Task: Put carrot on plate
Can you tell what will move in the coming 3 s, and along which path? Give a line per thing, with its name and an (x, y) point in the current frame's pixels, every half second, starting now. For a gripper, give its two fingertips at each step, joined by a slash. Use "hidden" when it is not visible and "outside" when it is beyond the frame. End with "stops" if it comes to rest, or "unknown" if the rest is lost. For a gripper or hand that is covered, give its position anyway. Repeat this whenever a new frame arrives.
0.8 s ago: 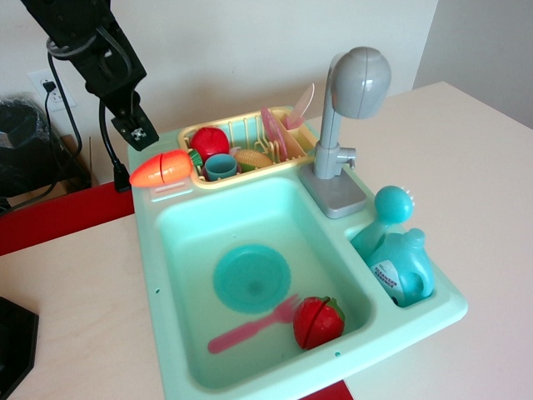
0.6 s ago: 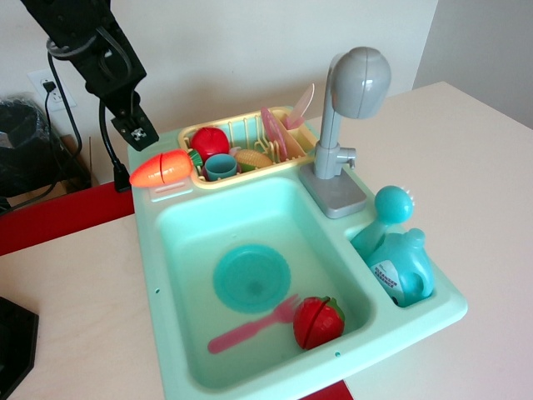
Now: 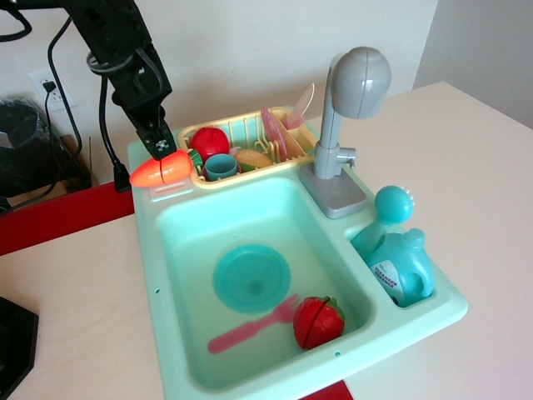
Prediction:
orange toy carrot: (166, 168) (166, 168) (165, 166) (164, 165) (163, 163) (189, 195) (222, 245)
black robot gripper: (166, 156)/(157, 134) (179, 164)/(170, 141) (181, 166)/(172, 144) (183, 169)/(174, 146) (186, 172)/(177, 148) (210, 211)/(198, 185) (244, 270)/(232, 236)

